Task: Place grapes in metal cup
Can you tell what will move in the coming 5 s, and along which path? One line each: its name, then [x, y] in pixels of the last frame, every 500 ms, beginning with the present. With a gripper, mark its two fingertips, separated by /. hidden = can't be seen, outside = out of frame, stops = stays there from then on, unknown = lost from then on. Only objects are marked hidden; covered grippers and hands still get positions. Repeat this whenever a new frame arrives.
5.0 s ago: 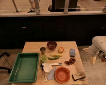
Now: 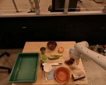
bunch of red grapes: [70, 61] [70, 61] [70, 61] [70, 60] [70, 60] [70, 59] [70, 59] [70, 58] [70, 58] stops
robot's right gripper: [77, 65]/[69, 57] [76, 65]/[68, 57] [75, 65]/[67, 57] [75, 65]/[67, 57] [74, 65]/[67, 58] [74, 65]/[67, 58] [71, 63]/[69, 61] [70, 62]/[69, 62] [70, 62]/[70, 61] [71, 60]/[71, 60] [70, 58]/[70, 57]

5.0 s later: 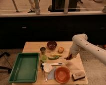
bunch of red grapes: [70, 57] [67, 57] [64, 56] [61, 55] [59, 55] [56, 54] [53, 53] [51, 53] [48, 52] [45, 52] [44, 52]
robot's right gripper: [70, 58]/[70, 57] [68, 55]/[67, 55] [64, 53]/[64, 53] [61, 52]/[61, 52] [55, 51]/[55, 51] [52, 50]/[51, 50] [49, 49]/[48, 49] [47, 49]/[46, 49] [46, 50]/[45, 49] [45, 50]/[44, 50] [45, 51]/[44, 51]

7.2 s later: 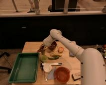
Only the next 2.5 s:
bunch of red grapes: [41, 49] [41, 49] [41, 49] [40, 48] stops
robot's right gripper: [41, 49]/[41, 48] [41, 49]/[40, 48] [40, 49]/[40, 48] [40, 48]/[39, 48] stops

